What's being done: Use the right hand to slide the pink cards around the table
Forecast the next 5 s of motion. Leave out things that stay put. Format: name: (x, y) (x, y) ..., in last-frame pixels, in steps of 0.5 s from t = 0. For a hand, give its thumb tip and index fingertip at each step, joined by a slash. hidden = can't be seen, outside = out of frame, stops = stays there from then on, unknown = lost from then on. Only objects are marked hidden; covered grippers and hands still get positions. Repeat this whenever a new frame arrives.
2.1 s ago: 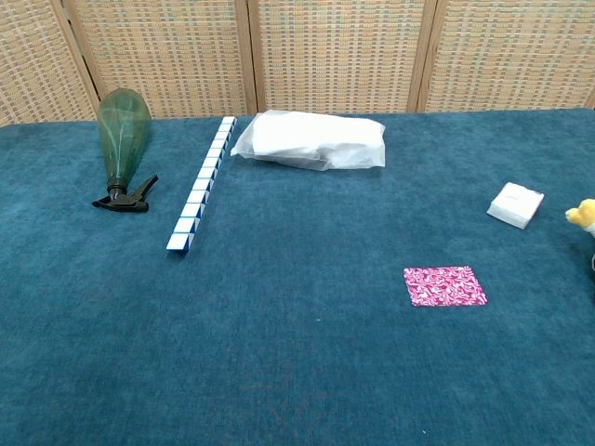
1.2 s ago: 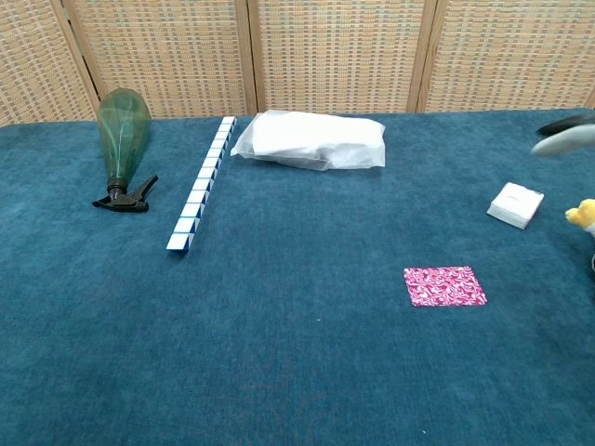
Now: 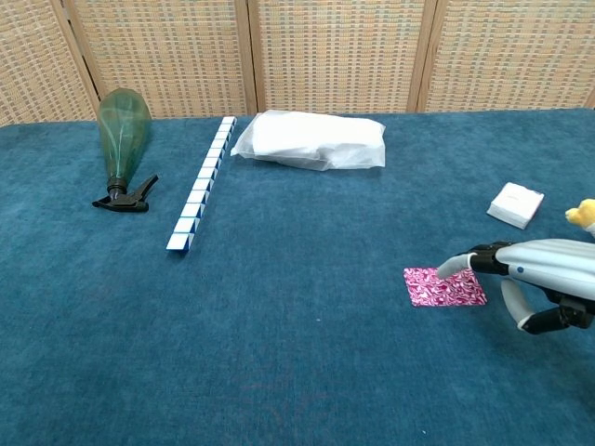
pink patterned card: (444, 286) (445, 292) (444, 317) (443, 323) (443, 335) (443, 356) stops
pink patterned card: (444, 286) (444, 290) (443, 295) (443, 295) (443, 295) (443, 295) (446, 294) (453, 288) (470, 270) (473, 252) (476, 248)
right robot hand: (506, 282)/(439, 275) (507, 299)/(440, 293) (522, 332)/(441, 324) (521, 335)/(440, 327) (512, 317)/(434, 310) (507, 298)/(429, 292) (501, 303)/(430, 300) (507, 307)/(441, 304) (518, 286)/(458, 283) (509, 261)/(455, 257) (487, 255)/(438, 225)

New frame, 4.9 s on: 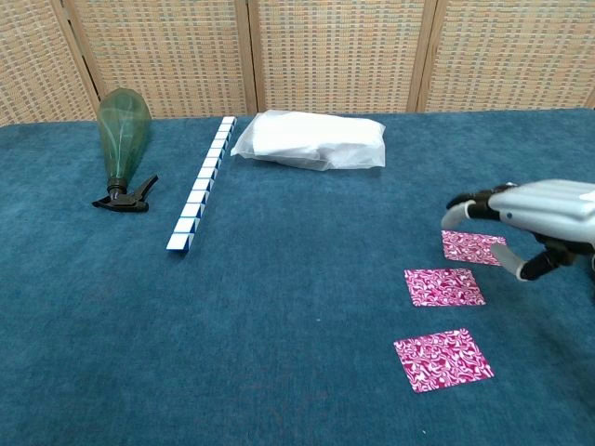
pink patterned card: (444, 287) (444, 287) (444, 287) (444, 287) (444, 287) (443, 286) (441, 285) (441, 283) (441, 283) (444, 283) (446, 311)
right robot hand: (494, 247)/(443, 226) (460, 287)/(416, 222) (448, 291)/(416, 247) (452, 305)/(416, 258) (450, 311)/(416, 266) (448, 308)/(417, 266) (445, 303)/(417, 265) (444, 300)/(417, 263) (446, 301)/(418, 263) (450, 303)/(418, 263) (453, 334)/(415, 288)

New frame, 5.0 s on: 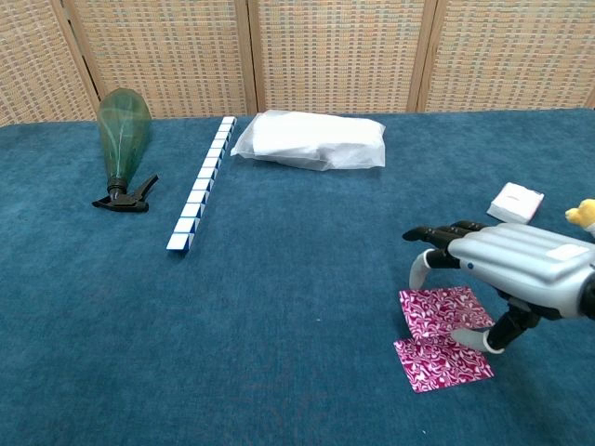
pink patterned card: (446, 311) (439, 343) (446, 350) (449, 356) stops
right robot hand: (453, 334)/(415, 288) (446, 367)/(405, 318) (454, 375)/(413, 327) (459, 381)/(416, 333) (467, 387)/(416, 333) (471, 364)/(422, 309) (481, 273)/(448, 225) (482, 249)/(460, 209) (479, 260)/(459, 223) (481, 266)/(461, 230) (480, 267)/(461, 230)

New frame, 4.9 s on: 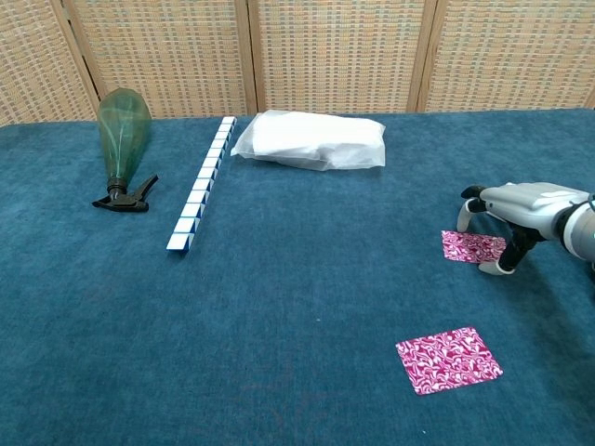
pink patterned card: (476, 248) (476, 248) (475, 247) (474, 247) (471, 247) (465, 248) (463, 276) (458, 319) (453, 348) (458, 363) (458, 361)
right robot hand: (480, 267)/(461, 230) (480, 267)/(461, 230) (479, 266)/(461, 230) (478, 265)/(461, 230) (476, 263)/(460, 231) (473, 264)/(455, 232) (475, 294)/(449, 256) (472, 338)/(439, 295) (466, 364)/(439, 325) (470, 370)/(456, 342) (472, 374)/(442, 334)

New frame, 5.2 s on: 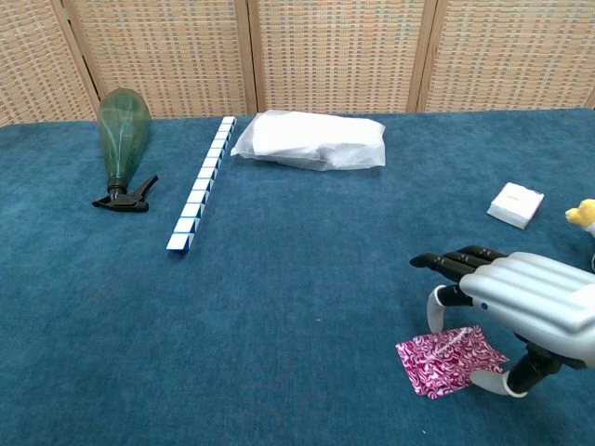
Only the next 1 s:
right robot hand: (472, 376)/(436, 331) (475, 385)/(429, 326) (481, 372)/(432, 309)

